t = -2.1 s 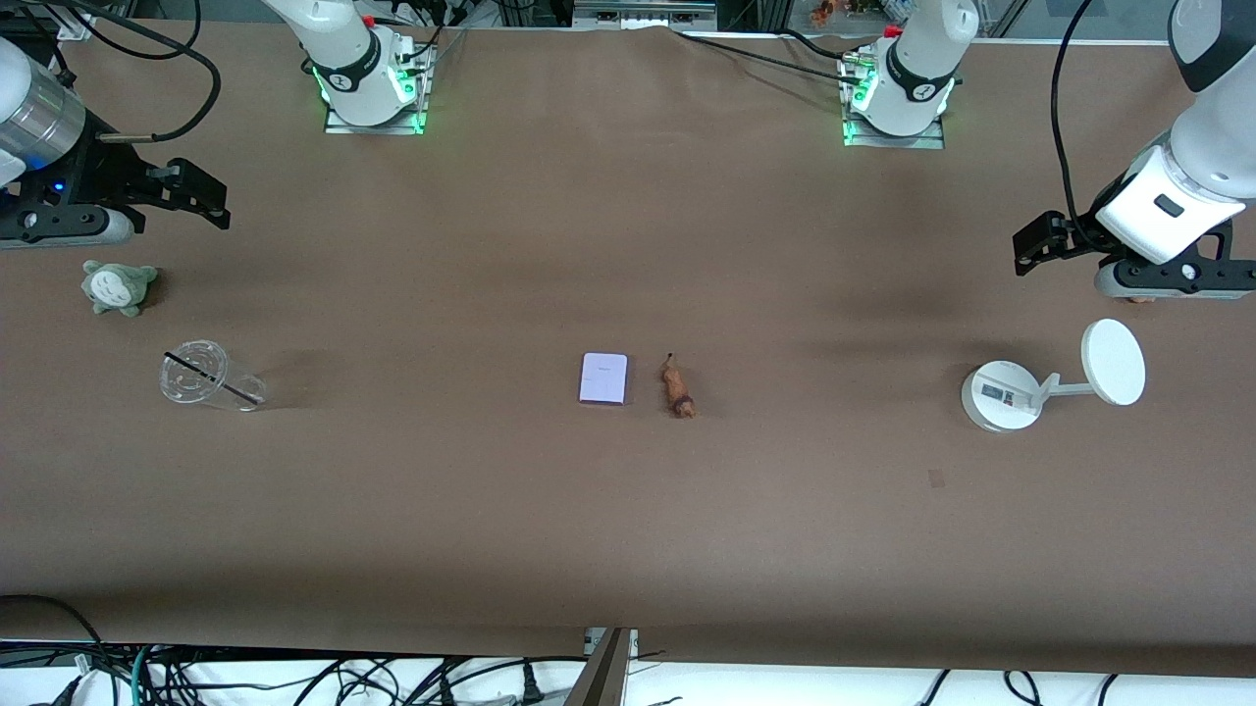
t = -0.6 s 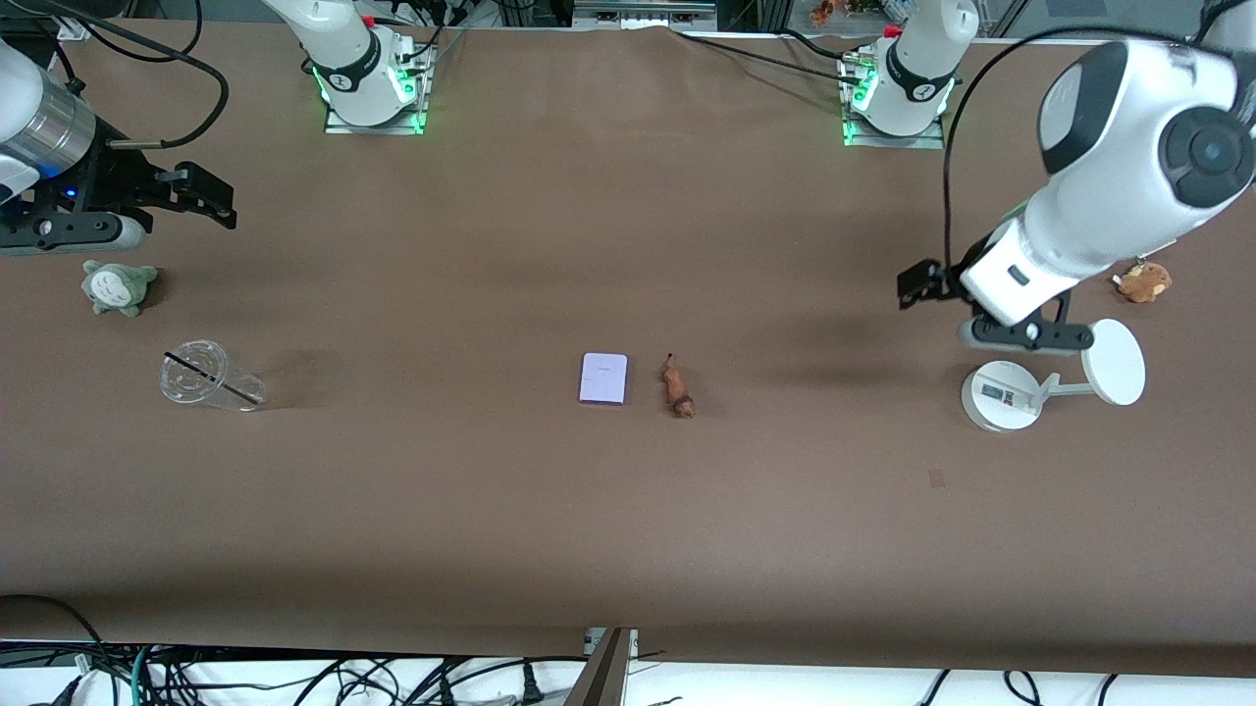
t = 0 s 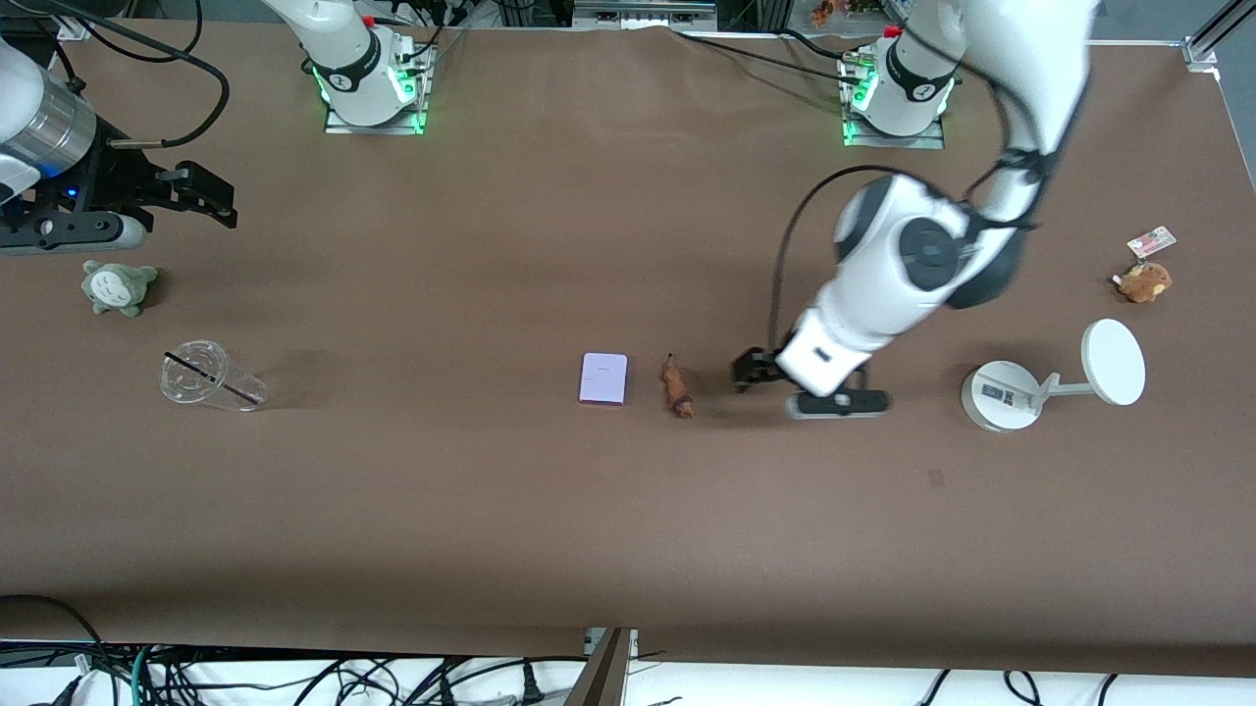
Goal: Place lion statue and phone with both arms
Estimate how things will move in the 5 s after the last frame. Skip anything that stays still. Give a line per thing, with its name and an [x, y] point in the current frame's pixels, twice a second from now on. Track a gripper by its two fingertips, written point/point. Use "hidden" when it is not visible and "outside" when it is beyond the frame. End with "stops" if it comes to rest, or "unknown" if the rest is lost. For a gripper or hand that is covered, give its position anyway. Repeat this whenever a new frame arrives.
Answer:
brown lion statue: [677, 388] [677, 388] hidden hidden hidden [887, 377] [958, 389] [933, 386] [916, 384] stops
robot's left gripper: [742, 385]/[798, 384] [671, 393]/[724, 386] [655, 400]/[705, 392] [668, 403]/[688, 399] [715, 396]/[737, 392] [856, 392]/[882, 391] [946, 394]/[970, 399] [921, 395]/[943, 401] [907, 390]/[927, 397] [897, 387]/[925, 396] [920, 366]/[978, 382]
robot's right gripper: [154, 225]/[230, 221] [154, 225]/[231, 221] [154, 225]/[231, 221] [155, 224]/[231, 220] [169, 230]/[244, 225] [253, 266]/[323, 254] [406, 317]/[468, 310] [500, 358]/[556, 357] [549, 384]/[601, 385] [568, 389]/[617, 391] [581, 391]/[630, 392]

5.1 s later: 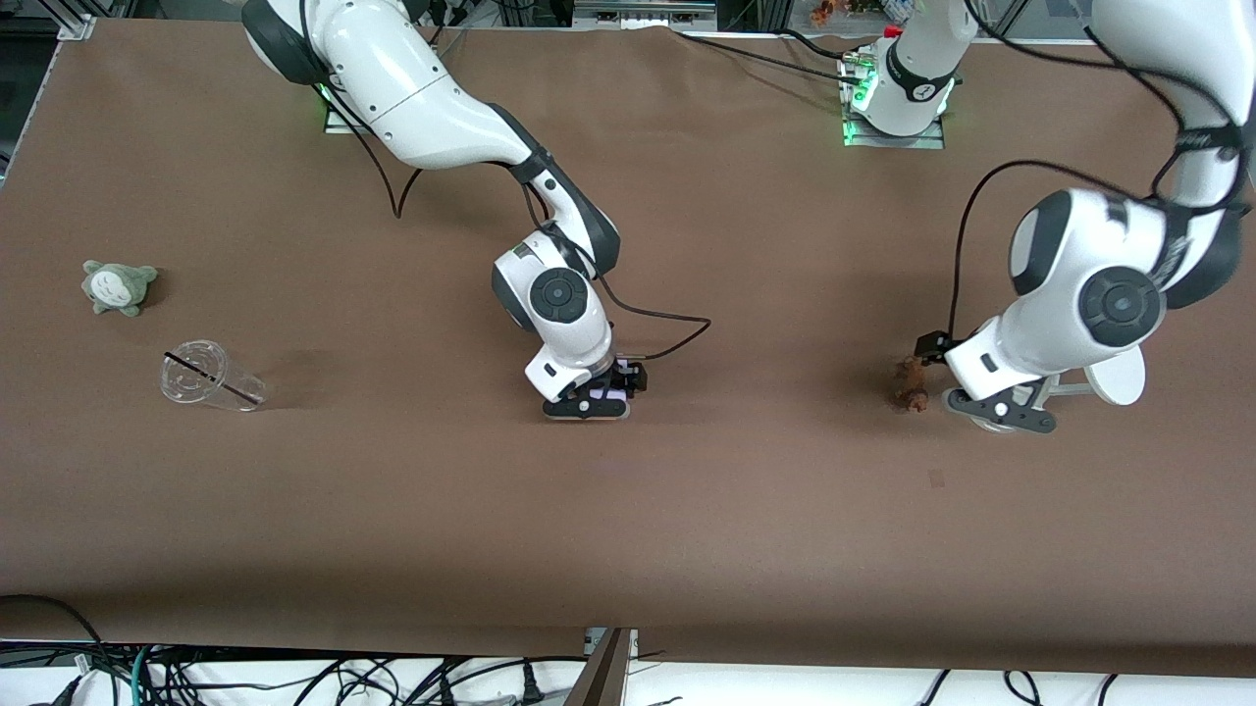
lavender folded phone: [605, 378] [522, 345] [439, 312] [342, 287] [238, 268] [269, 326] [295, 376] [306, 396] [312, 404] stops
robot's left gripper: [926, 359]/[987, 375] [994, 319]/[1071, 333] [1033, 285]/[1118, 295] [1049, 269]/[1133, 276] [1044, 258]/[1127, 265] stops
robot's right gripper: [581, 392]/[629, 392] [565, 392]/[610, 392] [426, 345]/[484, 350] [280, 271]/[348, 274] [202, 283]/[268, 279] [241, 346]/[299, 340] [270, 395]/[323, 389] [284, 413]/[331, 407] [290, 420]/[336, 415] stops

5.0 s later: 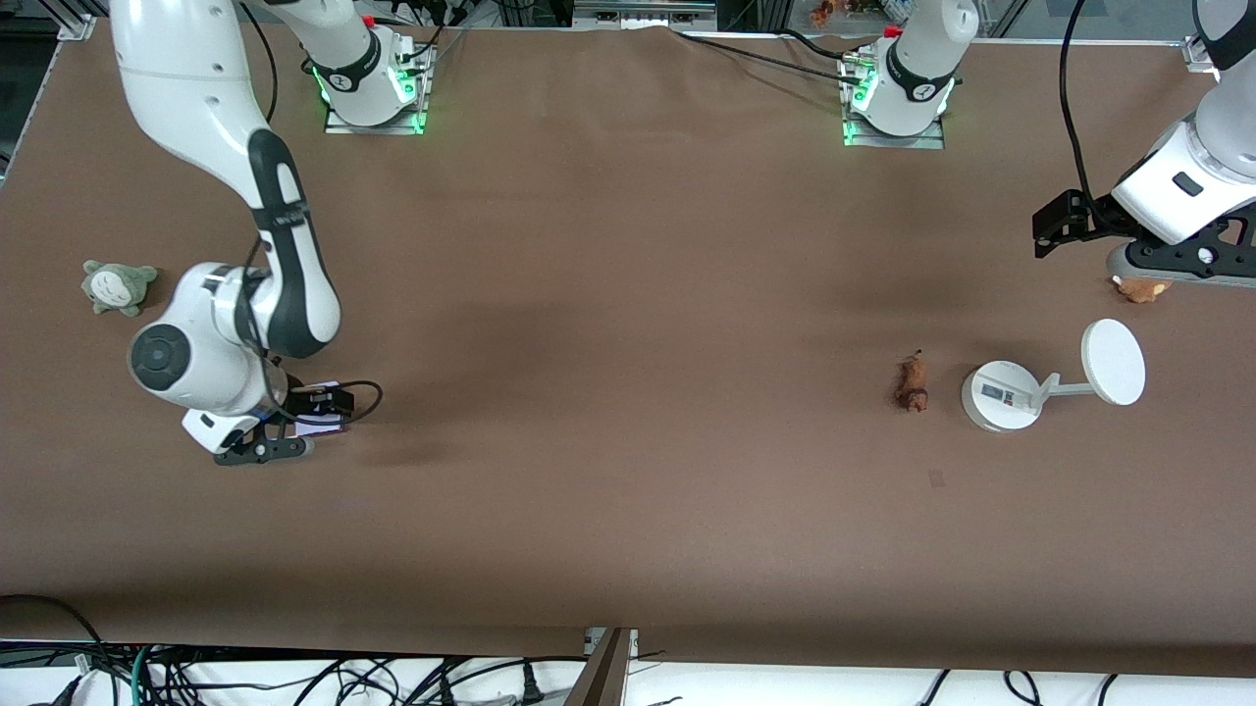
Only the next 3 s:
robot's right gripper: [293, 417]/[345, 411] [262, 360]/[317, 352] [194, 285]/[262, 277] [170, 263]/[241, 257] [182, 256]/[253, 249] [140, 237]/[211, 230] [121, 225]/[191, 219]

